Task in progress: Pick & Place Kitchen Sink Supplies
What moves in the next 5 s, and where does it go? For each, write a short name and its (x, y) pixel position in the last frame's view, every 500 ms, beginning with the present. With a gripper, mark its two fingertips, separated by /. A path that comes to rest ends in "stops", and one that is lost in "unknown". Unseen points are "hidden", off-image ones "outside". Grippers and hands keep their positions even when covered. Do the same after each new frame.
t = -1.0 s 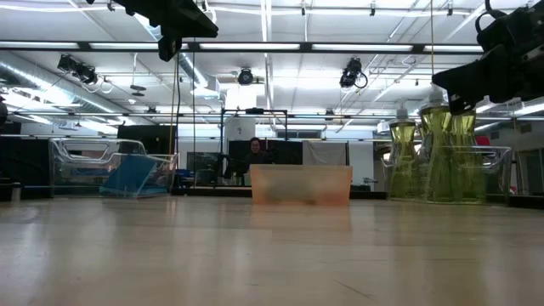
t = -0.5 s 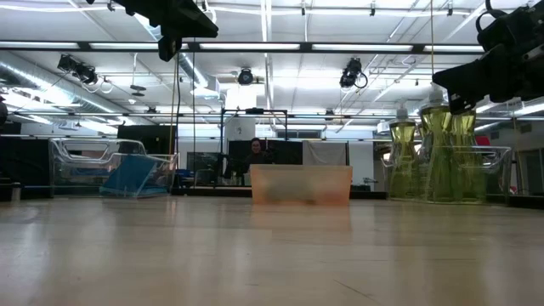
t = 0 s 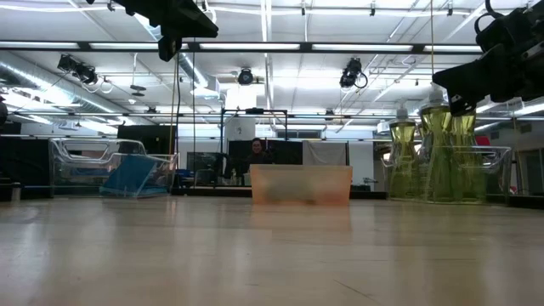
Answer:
robot's left gripper: (217, 30)/(218, 26) (217, 30)/(218, 26) (211, 8)/(211, 3) outside outside outside (129, 3)/outside (131, 14)/(128, 11) (134, 24)/(131, 21) (134, 50)/(131, 47) (132, 65)/(129, 62)

